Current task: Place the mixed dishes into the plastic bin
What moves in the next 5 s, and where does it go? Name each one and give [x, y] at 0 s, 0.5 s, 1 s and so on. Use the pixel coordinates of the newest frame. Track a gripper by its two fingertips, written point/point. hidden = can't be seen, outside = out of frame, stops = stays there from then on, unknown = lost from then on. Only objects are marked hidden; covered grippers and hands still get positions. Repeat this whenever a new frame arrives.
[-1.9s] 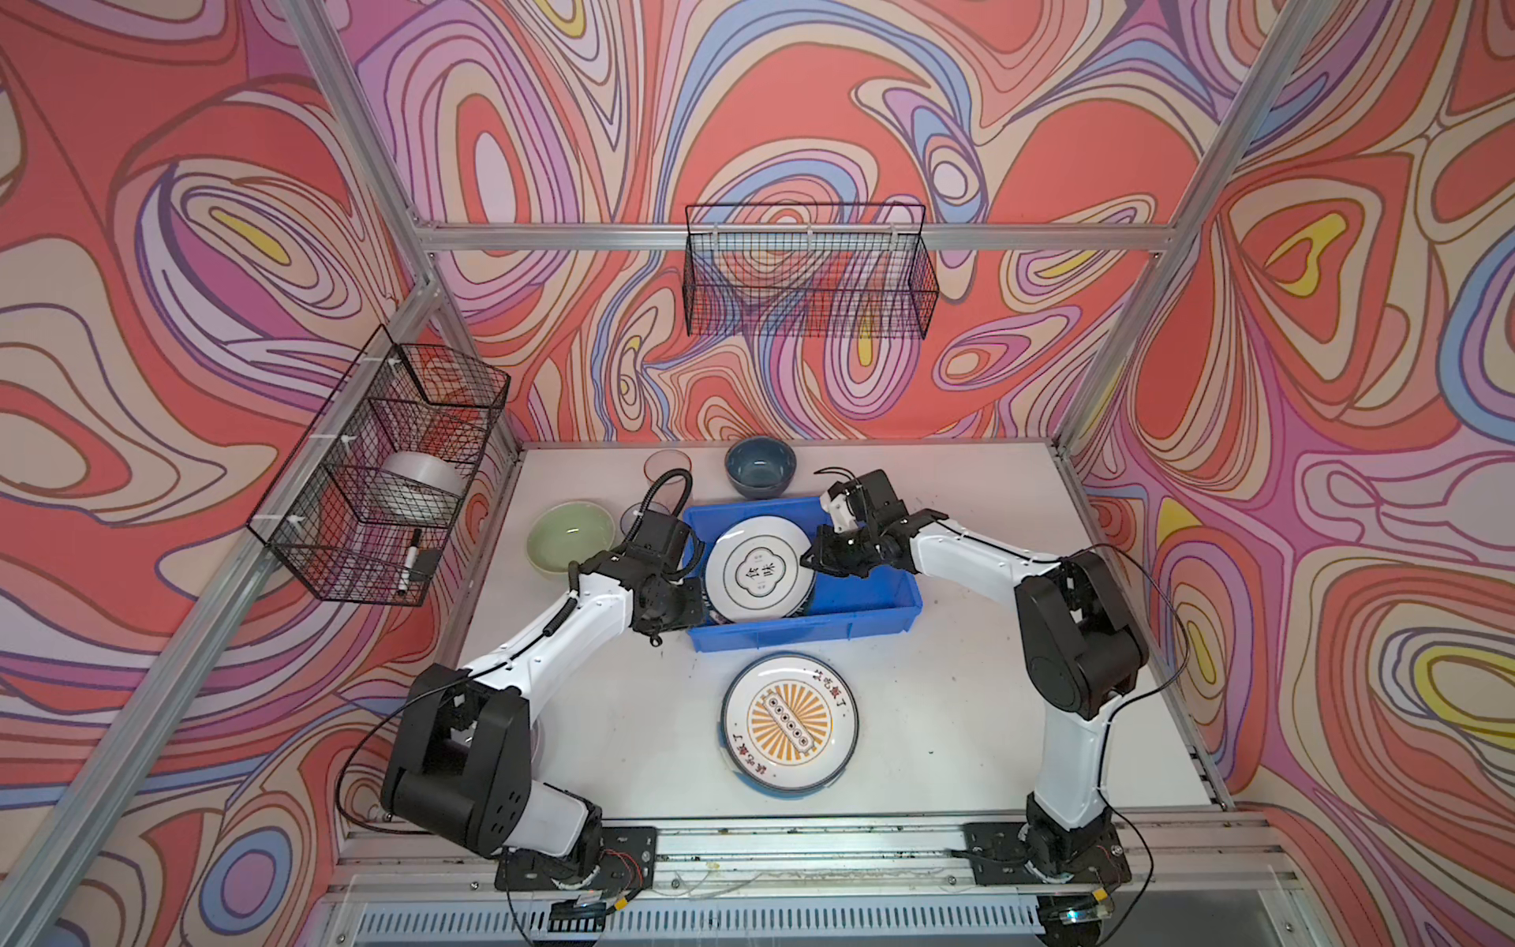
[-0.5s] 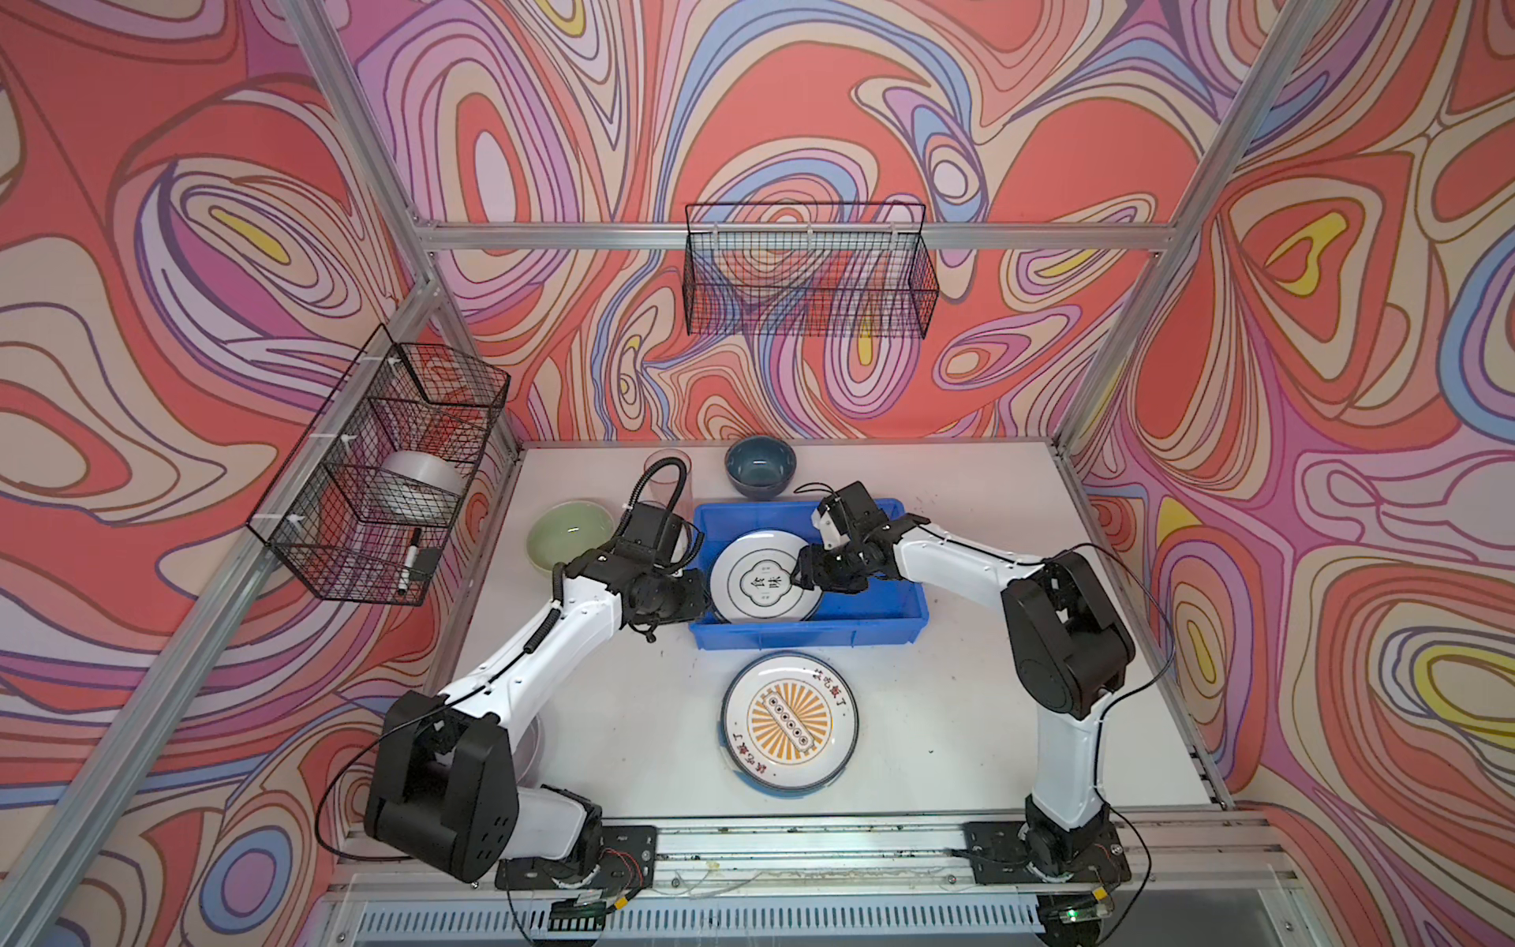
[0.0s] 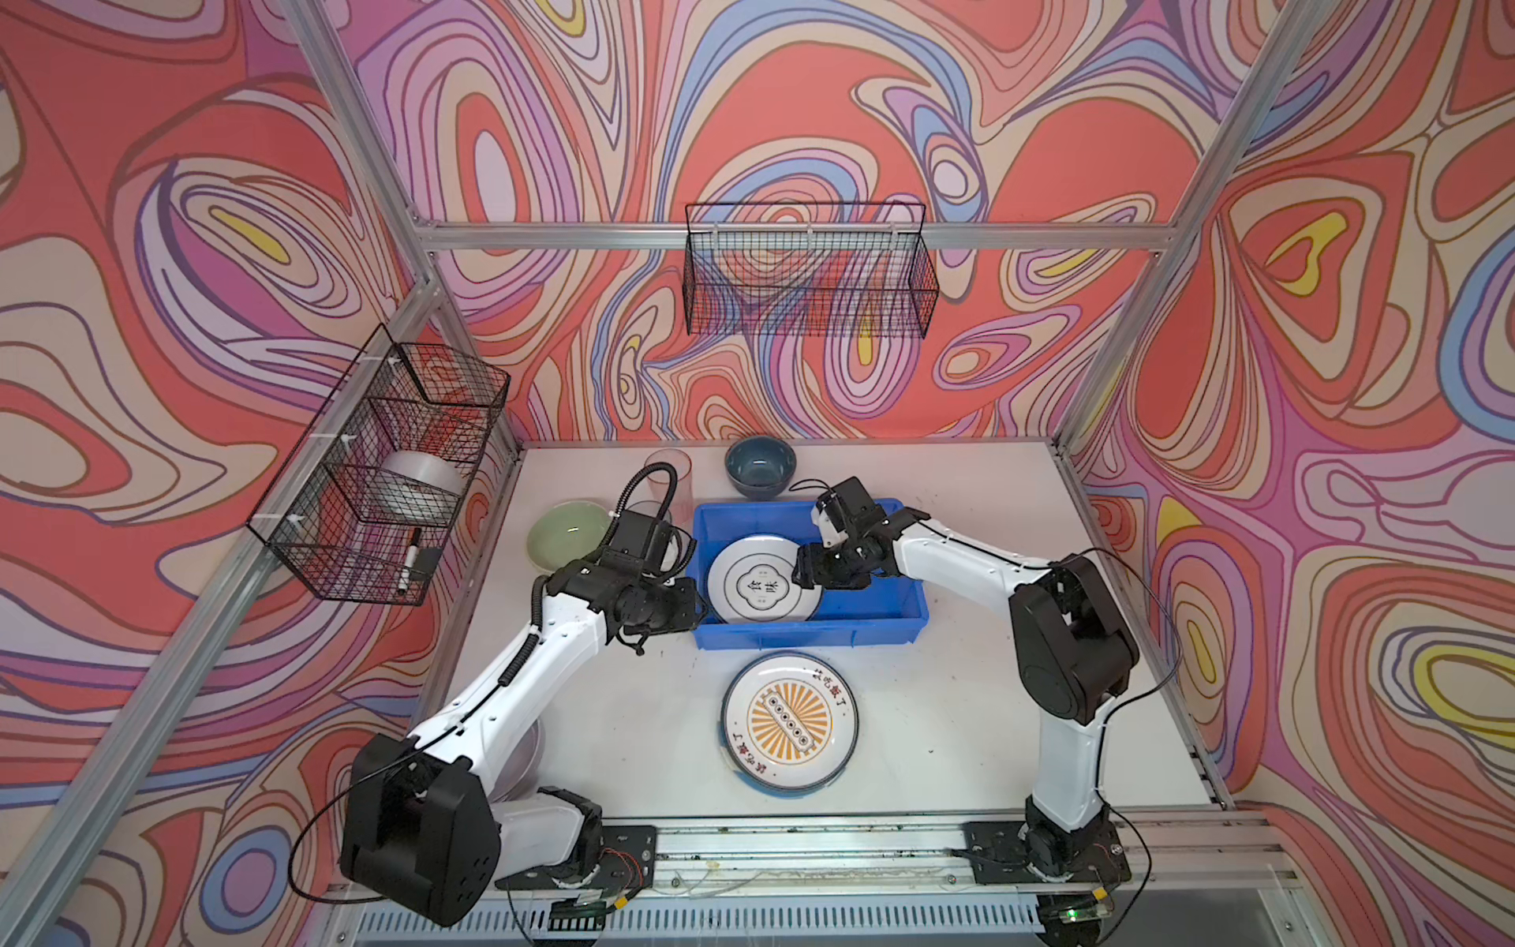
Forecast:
orange sunburst plate: [788, 720] [788, 720] [788, 720] [788, 720] [792, 720] [791, 708] [788, 689] [785, 670] [778, 639] [768, 598] [760, 566]
robot's left gripper: [685, 612]/[704, 610] [693, 658]/[712, 656] [714, 703]/[725, 702] [723, 716]/[726, 716] [730, 715]/[730, 715] [741, 717]/[741, 717] [727, 717]/[736, 716] [689, 662]/[716, 659] [665, 652]/[693, 648] stops
robot's right gripper: [793, 579]/[825, 580] [824, 570]/[852, 569] [859, 680]/[877, 679] [857, 707]/[870, 708] [846, 710]/[858, 711] [839, 707]/[846, 708] [848, 710]/[851, 711] [837, 682]/[840, 683] [821, 597]/[824, 597] [801, 546]/[804, 547] [794, 559]/[797, 560]

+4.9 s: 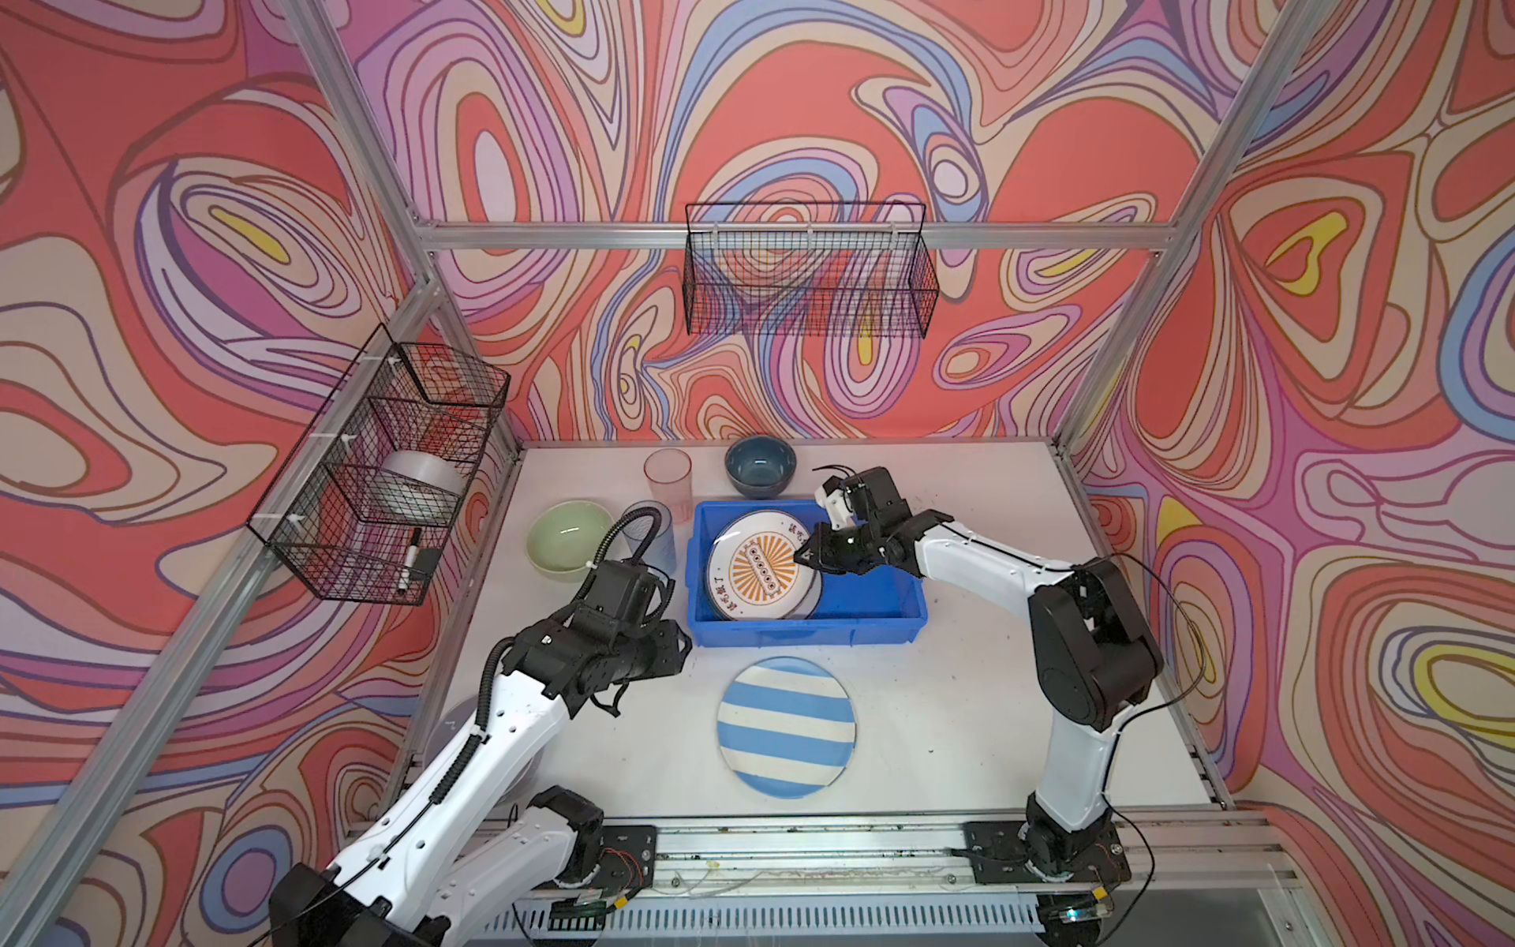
robot's left gripper: [657, 649]/[685, 644] [660, 651]/[688, 646] [674, 636]/[700, 632] [680, 618]/[702, 615] [688, 612]/[706, 610] [690, 614]/[708, 611] [684, 614]/[708, 610] [685, 634]/[707, 631] [706, 707]/[723, 706] [710, 717]/[721, 716] [719, 717]/[725, 717]
robot's right gripper: [795, 558]/[798, 558] [791, 559]/[795, 560] [792, 564]/[808, 568] [797, 574]/[819, 578] [797, 577]/[823, 578] [792, 580]/[820, 581] [798, 583]/[829, 583] [820, 579]/[849, 577] [855, 686]/[873, 685] [861, 717]/[872, 718] [853, 713]/[862, 714]

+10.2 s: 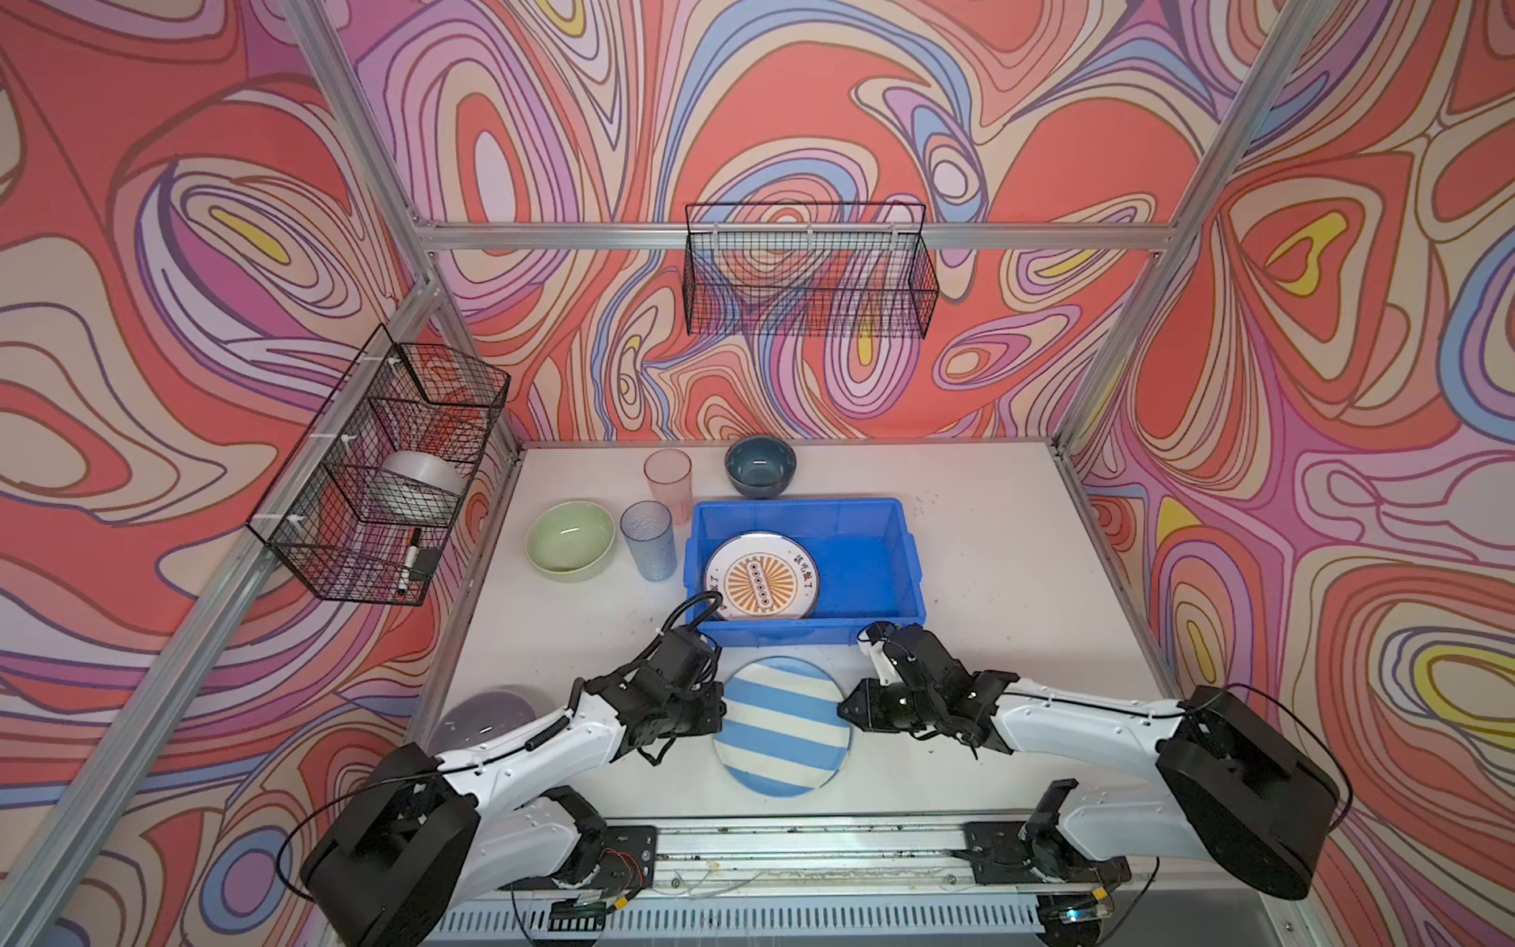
blue and white striped plate: [781, 727] [779, 727] [787, 725] [791, 724] [789, 711] [769, 656] [786, 559] [770, 557] [761, 559] [765, 564] [772, 569]
robot's left gripper: [720, 713]/[720, 713] [719, 712]/[720, 712] [722, 716]/[722, 716] [729, 731]/[730, 730] [707, 705]/[717, 704] [667, 649]/[684, 643] [677, 621]/[686, 619] [686, 614]/[692, 612] stops
robot's right gripper: [837, 712]/[844, 713] [836, 717]/[844, 718] [831, 713]/[838, 714] [815, 700]/[819, 700] [814, 691]/[817, 691] [794, 628]/[797, 628] [813, 538]/[816, 539] [795, 534]/[797, 535] [782, 544]/[784, 544] [784, 552]/[796, 556] [797, 566]/[818, 569]

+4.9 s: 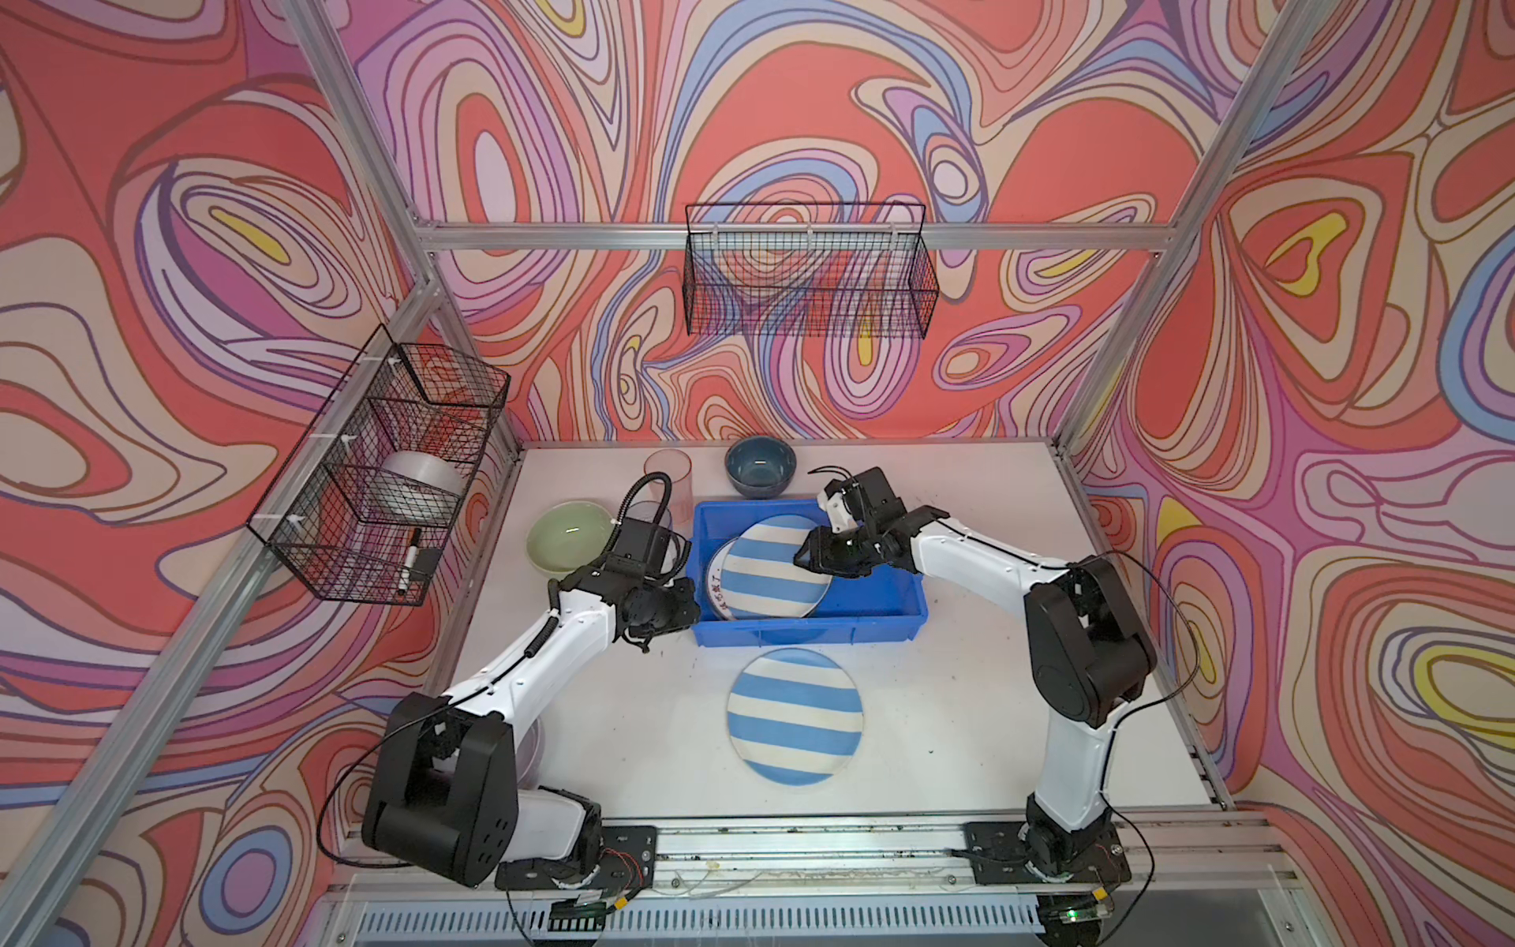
robot's left gripper: [693, 611]/[696, 610] [693, 611]/[697, 610] [694, 611]/[697, 611] [696, 609]/[700, 608] [697, 609]/[699, 608] [698, 609]/[701, 608] [698, 609]/[701, 608] [693, 611]/[702, 609] [690, 637]/[706, 634] [710, 713]/[718, 712] [726, 716]/[728, 716]
robot's right gripper: [794, 561]/[814, 564] [795, 573]/[822, 575] [778, 575]/[814, 575] [778, 579]/[821, 576] [785, 575]/[830, 571] [796, 569]/[843, 564] [783, 582]/[827, 579] [789, 577]/[834, 573] [819, 599]/[857, 592] [858, 689]/[882, 689] [854, 703]/[873, 706]

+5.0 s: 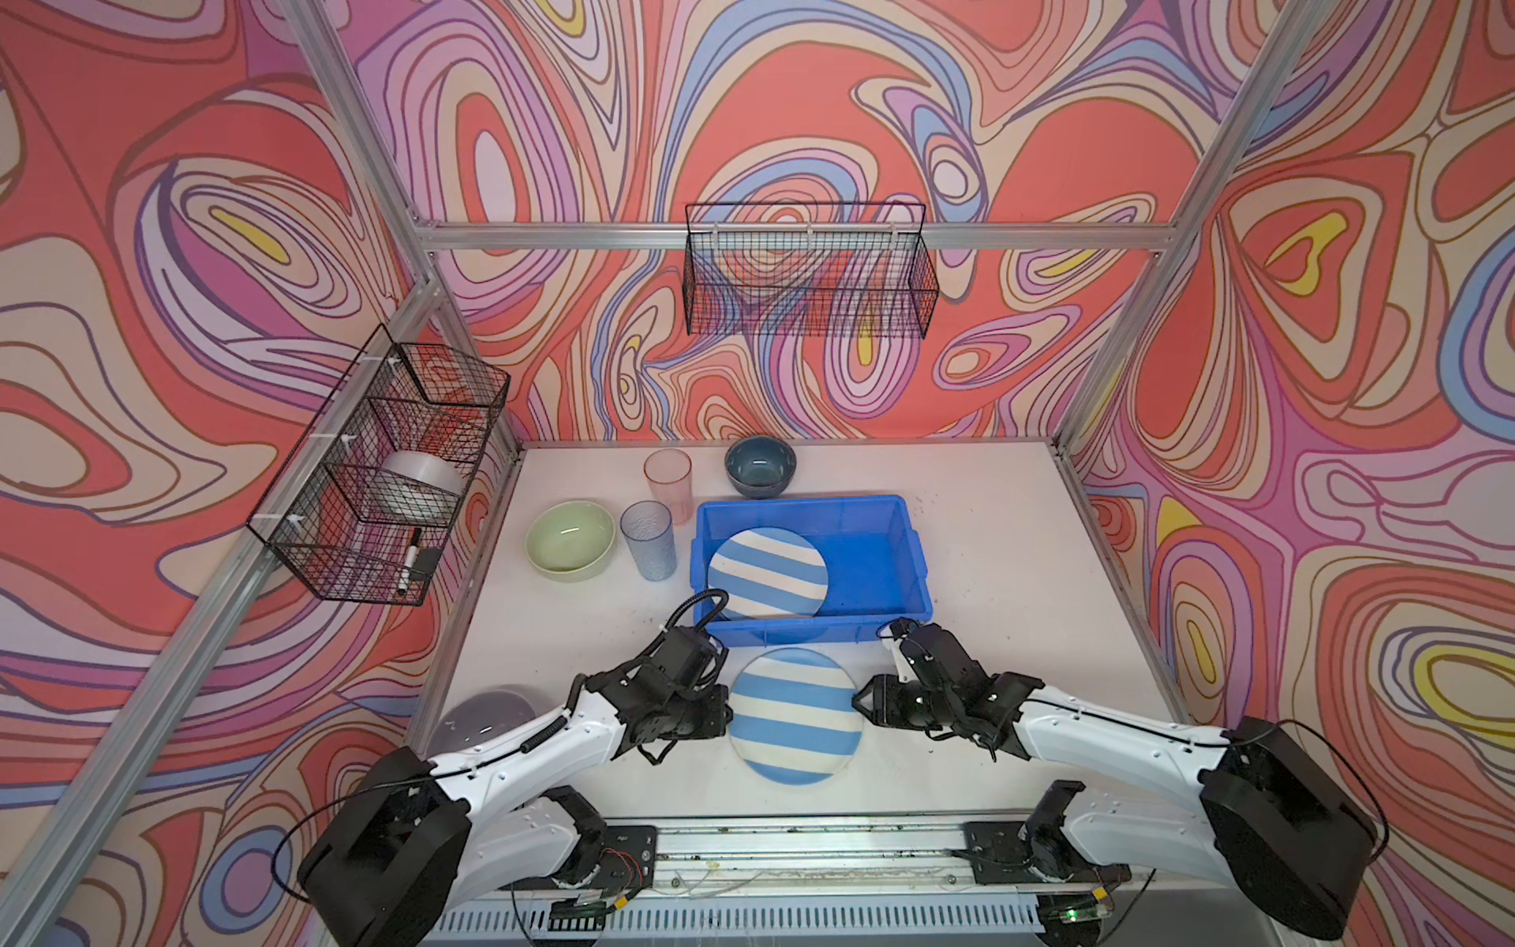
blue and white striped plate: [793, 715] [793, 717] [795, 717] [791, 715] [786, 684] [788, 585] [769, 552] [765, 559] [767, 568] stops
robot's left gripper: [726, 716]/[728, 716] [730, 715]/[731, 715] [730, 715]/[731, 715] [727, 718]/[730, 717] [709, 665]/[724, 662] [683, 616]/[692, 612] [698, 614]/[703, 613] [698, 614]/[702, 613] [698, 613]/[702, 612] [698, 613]/[702, 612] [692, 602]/[697, 601]
robot's right gripper: [853, 703]/[873, 706] [841, 705]/[858, 707] [837, 706]/[845, 708] [835, 701]/[836, 701] [829, 665]/[830, 665] [831, 574]/[833, 574] [807, 542]/[809, 542] [800, 550]/[802, 551] [805, 559]/[822, 563] [810, 569]/[831, 572] [815, 569]/[840, 572]

